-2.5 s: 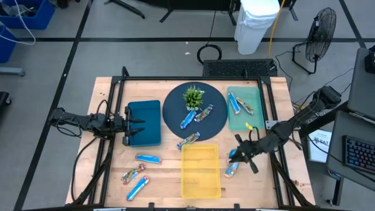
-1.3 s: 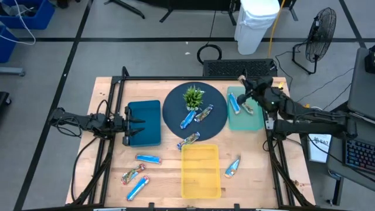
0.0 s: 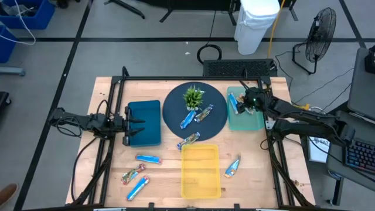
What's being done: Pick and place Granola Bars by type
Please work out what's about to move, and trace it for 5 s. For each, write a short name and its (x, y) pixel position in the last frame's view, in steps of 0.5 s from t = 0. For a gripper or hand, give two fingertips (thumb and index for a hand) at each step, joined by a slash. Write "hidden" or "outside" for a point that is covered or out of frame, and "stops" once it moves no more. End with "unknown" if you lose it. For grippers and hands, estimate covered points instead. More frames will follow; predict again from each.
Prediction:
hand on the right: outside (16, 110)/(15, 118) (52, 73)/(51, 81) (99, 42)/(97, 48) (122, 35)/(119, 41) outside outside outside outside outside outside
robot's right gripper: (243, 95)/(243, 94) (243, 95)/(243, 95) (242, 94)/(243, 94) (242, 94)/(243, 94) (234, 96)/(236, 94) (225, 128)/(224, 126) (231, 159)/(231, 159) (230, 169)/(230, 169) (237, 166)/(237, 161) (237, 164)/(236, 156) (242, 167)/(241, 159)

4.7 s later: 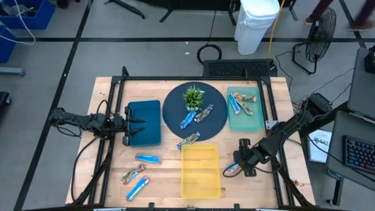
light blue granola bar: (235, 166) (236, 165) (236, 162) (236, 159) (233, 155) (231, 144) (229, 150) (228, 141) (223, 114) (224, 99) (232, 104)
robot's right gripper: (239, 165)/(238, 157) (243, 168)/(242, 161) (247, 163)/(246, 158) (246, 161)/(246, 160) (242, 155)/(242, 155) (237, 145)/(238, 145) (234, 152)/(234, 152) (226, 147)/(226, 147) (222, 116)/(222, 116) (230, 94)/(230, 94) (250, 108)/(250, 108)

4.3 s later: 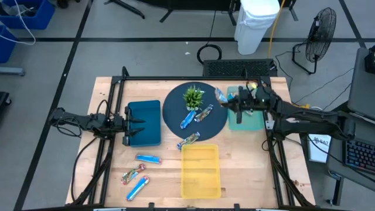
light blue granola bar: (221, 97) (229, 102) (237, 107) (235, 109) (235, 111) (235, 113) stops
robot's right gripper: (222, 101)/(222, 101) (245, 102)/(245, 102) (247, 116)/(247, 116) (240, 119)/(240, 118) (237, 118)/(238, 116) (232, 114)/(234, 111) (234, 104)/(236, 101) (237, 103)/(238, 101) (241, 103)/(242, 100) (238, 105)/(239, 103) (235, 112)/(236, 111)

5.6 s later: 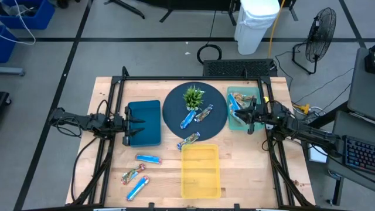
bright blue granola bar: (188, 120) (188, 120) (188, 120) (188, 120) (188, 120) (189, 120) (190, 121) (180, 117) (165, 113) (149, 108) (142, 98)
robot's left gripper: (146, 122)/(146, 128) (145, 121)/(145, 128) (147, 113)/(148, 118) (173, 115)/(176, 119) (182, 121)/(186, 125) (181, 123)/(185, 127) (184, 125)/(185, 125) (173, 120)/(174, 120) (156, 119)/(156, 119) (146, 116)/(146, 116) (130, 101)/(130, 101)

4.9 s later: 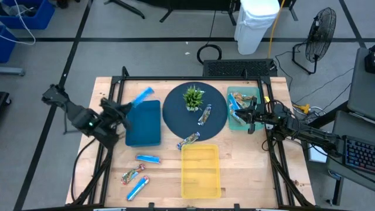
bright blue granola bar: (142, 97) (142, 99) (141, 101) (149, 108) (149, 107) (147, 112) (147, 116) stops
robot's left gripper: (133, 104)/(133, 104) (127, 101)/(127, 101) (133, 106)/(133, 106) (143, 114)/(143, 114) (144, 112)/(144, 112) (142, 116)/(142, 116) (142, 120)/(143, 120) (143, 116)/(147, 119) (149, 114)/(152, 119) (151, 117)/(152, 125) (149, 117)/(150, 126)
robot's right gripper: (235, 113)/(235, 112) (235, 113)/(235, 112) (235, 113)/(235, 112) (235, 113)/(235, 112) (235, 113)/(235, 112) (235, 113)/(235, 112) (235, 113)/(235, 112) (235, 113)/(235, 112) (235, 113)/(235, 111) (236, 110)/(237, 108) (238, 103)/(238, 102)

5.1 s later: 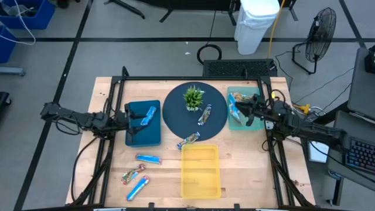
brown and silver granola bar: (204, 115) (204, 115) (204, 115) (204, 115) (202, 118) (201, 136) (207, 149) (193, 124) (189, 116) (189, 114) (189, 112)
robot's left gripper: (148, 116)/(148, 126) (147, 118)/(148, 127) (148, 119)/(148, 128) (148, 119)/(148, 127) (148, 119)/(148, 127) (146, 116)/(146, 124) (151, 120)/(149, 128) (164, 125)/(163, 133) (182, 121)/(185, 130) (188, 113)/(192, 121) (187, 113)/(191, 120)
robot's right gripper: (236, 102)/(237, 101) (214, 103)/(215, 101) (206, 107)/(208, 101) (206, 107)/(208, 104) (204, 105)/(204, 105) (200, 123)/(200, 123) (206, 141)/(206, 141) (196, 107)/(196, 106) (194, 103)/(195, 103) stops

